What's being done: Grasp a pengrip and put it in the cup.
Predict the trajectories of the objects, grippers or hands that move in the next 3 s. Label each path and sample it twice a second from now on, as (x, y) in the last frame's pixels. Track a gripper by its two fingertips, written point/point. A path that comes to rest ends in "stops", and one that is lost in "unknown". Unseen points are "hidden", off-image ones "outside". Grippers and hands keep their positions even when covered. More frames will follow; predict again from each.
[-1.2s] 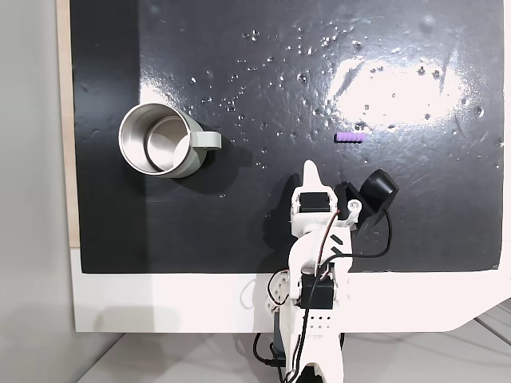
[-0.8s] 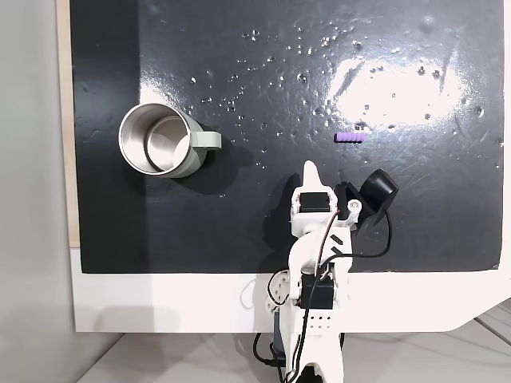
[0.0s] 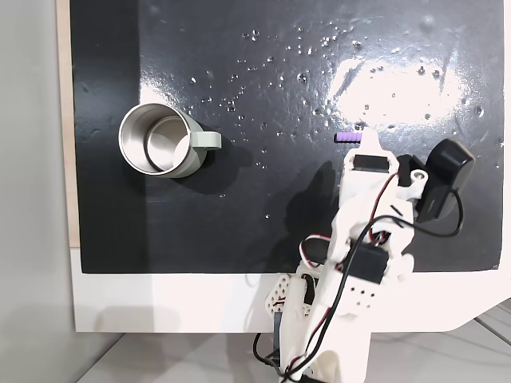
gripper: (371, 143)/(373, 131) (363, 141)/(366, 121) (360, 143)/(361, 123) (357, 143)/(357, 141) (346, 137)/(346, 135) (260, 139)/(259, 138) (186, 134)/(185, 133)

